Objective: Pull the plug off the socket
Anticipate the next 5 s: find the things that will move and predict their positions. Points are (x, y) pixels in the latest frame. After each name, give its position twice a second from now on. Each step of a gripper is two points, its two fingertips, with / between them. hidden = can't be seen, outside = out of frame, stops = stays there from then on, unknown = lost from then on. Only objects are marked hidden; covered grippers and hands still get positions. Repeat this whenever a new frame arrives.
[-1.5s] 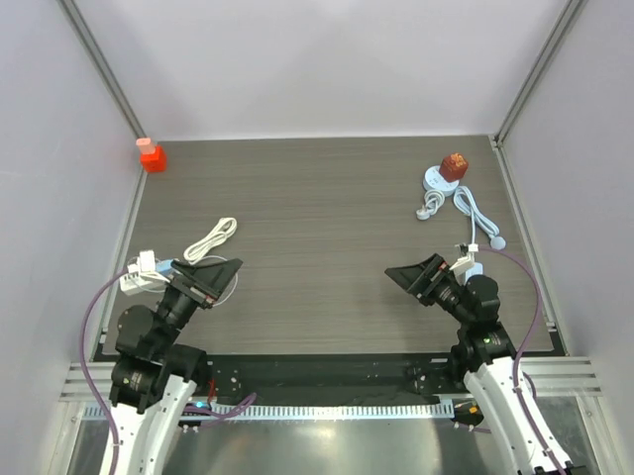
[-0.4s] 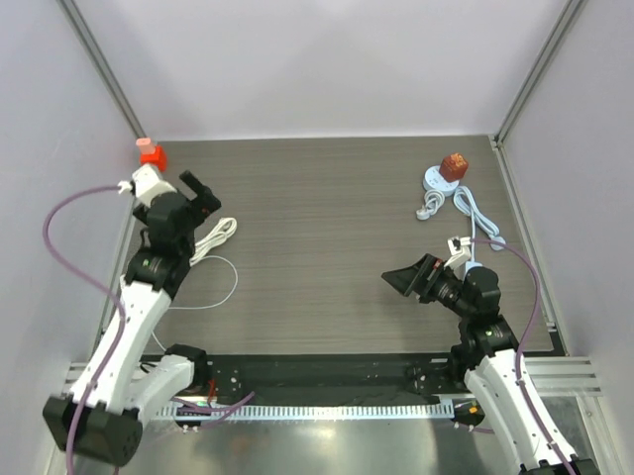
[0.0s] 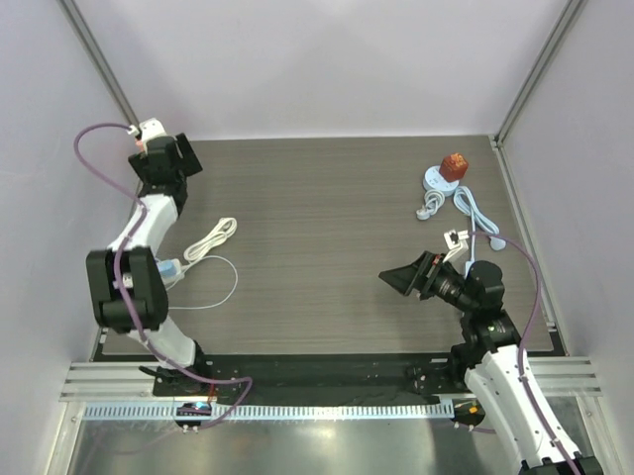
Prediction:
red cube socket: hidden hidden (153, 159) (153, 159) (153, 159) (153, 159) (155, 159) (158, 160) (161, 160) (208, 175) (265, 212)
robot's left gripper: (155, 174)/(187, 160) (137, 166)/(167, 156) (141, 162)/(167, 152) (142, 162)/(169, 151) (140, 160)/(166, 147) (138, 155)/(164, 143) (139, 155)/(165, 143) (144, 154)/(162, 145) (149, 153)/(165, 146) (201, 164)/(218, 161) (264, 200)/(282, 200)
robot's right gripper: (381, 273)/(396, 274) (378, 255)/(394, 254) (377, 252)/(394, 251) (376, 250)/(393, 250) (375, 252)/(390, 252) (374, 250)/(389, 249) (373, 248)/(388, 248) (372, 247)/(387, 248) (373, 246)/(388, 247) (374, 250)/(392, 252) (364, 268)/(383, 270)

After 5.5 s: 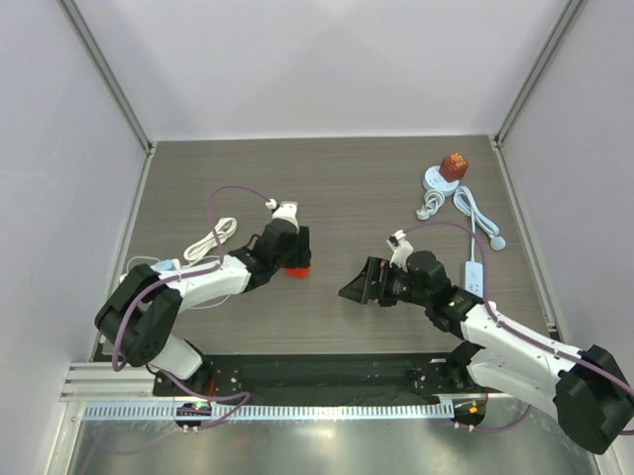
red cube socket: (297, 264) (302, 269) (302, 269) (302, 269) (303, 269) (304, 268) (309, 267) (314, 266) (315, 271) (314, 275) (310, 273)
robot's left gripper: (289, 251)/(309, 252) (281, 249)/(310, 252) (285, 249)/(311, 255) (290, 248)/(312, 255) (291, 252)/(311, 259) (297, 252)/(311, 257) (300, 252)/(313, 258) (303, 251)/(316, 258) (304, 251)/(317, 259) (303, 257)/(315, 264) (295, 255)/(307, 263)
robot's right gripper: (341, 291)/(361, 293) (334, 291)/(356, 294) (330, 283)/(352, 286) (326, 275)/(346, 279) (324, 276)/(345, 280) (320, 278)/(342, 283) (311, 273)/(330, 279) (306, 269)/(322, 276) (309, 268)/(321, 274) (311, 273)/(320, 282) (303, 271)/(312, 280)

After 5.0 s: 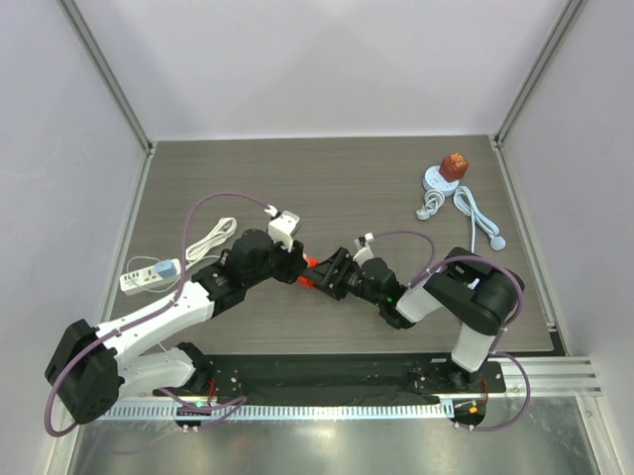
robot's left gripper: (295, 255)/(308, 263) (290, 254)/(303, 261) (286, 255)/(299, 261) (283, 254)/(295, 259) (290, 239)/(313, 248) (297, 248)/(316, 256) (298, 251)/(315, 260) (296, 256)/(316, 266) (299, 261)/(312, 267) (294, 261)/(307, 265) (293, 265)/(306, 272)

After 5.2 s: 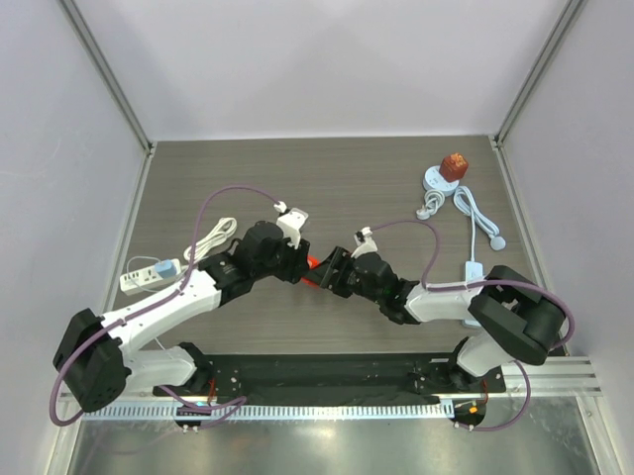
red cube socket: (313, 271) (316, 273) (321, 261) (322, 238) (314, 199) (318, 185) stops
pink plug: hidden hidden hidden (307, 253) (304, 252) (300, 248) (304, 256) (304, 273) (300, 291) (294, 292) (294, 292)
robot's left gripper: (296, 260)/(309, 267) (301, 261)/(313, 269) (300, 250)/(313, 260) (297, 247)/(310, 257) (295, 245)/(307, 254) (291, 241)/(303, 248) (296, 246)/(308, 253) (309, 274)/(320, 279) (296, 292)/(313, 294) (256, 275)/(289, 269) (211, 256)/(245, 240)
robot's right gripper: (306, 274)/(321, 280) (310, 277)/(320, 283) (327, 271)/(344, 277) (319, 246)/(330, 256) (311, 196)/(320, 207) (313, 189)/(323, 203) (314, 192)/(327, 209) (337, 239)/(361, 250) (336, 249)/(359, 255) (333, 253)/(355, 257) (320, 256)/(343, 258)

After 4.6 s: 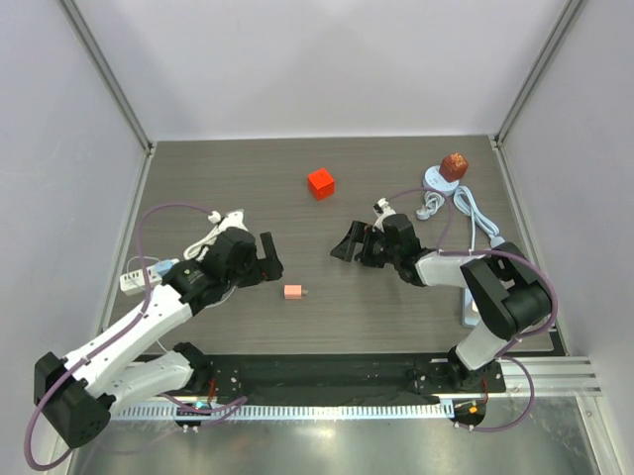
white power strip with bundled cord: (151, 277) (151, 277) (151, 277) (155, 276) (184, 266) (214, 255) (216, 253) stops
light blue charger plug: (165, 268) hidden hidden hidden hidden (232, 249) (232, 249) hidden hidden hidden hidden
robot's left gripper: (247, 273)/(281, 266) (204, 247)/(238, 230) (194, 234)/(224, 217) (196, 245)/(220, 226) (227, 232)/(247, 217) (259, 239)/(284, 227) (220, 228)/(245, 216) (217, 266)/(236, 257) (218, 254)/(239, 246) (223, 249)/(238, 245) (226, 245)/(240, 241)
robot's right gripper: (332, 253)/(354, 258) (319, 256)/(342, 258) (318, 258)/(341, 259) (317, 260)/(340, 261) (318, 259)/(340, 261) (323, 257)/(346, 258) (304, 213)/(327, 216) (267, 218)/(282, 213) (267, 232)/(278, 226) (254, 235)/(263, 229) (251, 238)/(260, 232)

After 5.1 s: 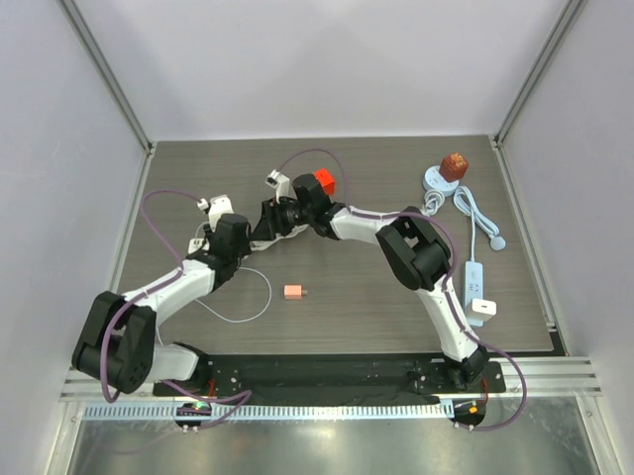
robot's left gripper: (226, 245)/(241, 241) (232, 245)/(246, 241) (232, 247)/(246, 244) (242, 226)/(243, 226) (219, 249)/(240, 239) (223, 249)/(243, 242) (228, 245)/(243, 239) (224, 247)/(237, 240) (221, 237)/(236, 232) (212, 244)/(225, 237) (194, 256)/(208, 247)
robot's right gripper: (251, 240)/(260, 234) (252, 246)/(261, 241) (251, 248)/(259, 244) (249, 250)/(257, 244) (250, 248)/(258, 243) (250, 249)/(258, 244) (250, 249)/(258, 245) (251, 249)/(258, 245) (250, 249)/(257, 245) (244, 241)/(254, 237) (221, 247)/(231, 238)

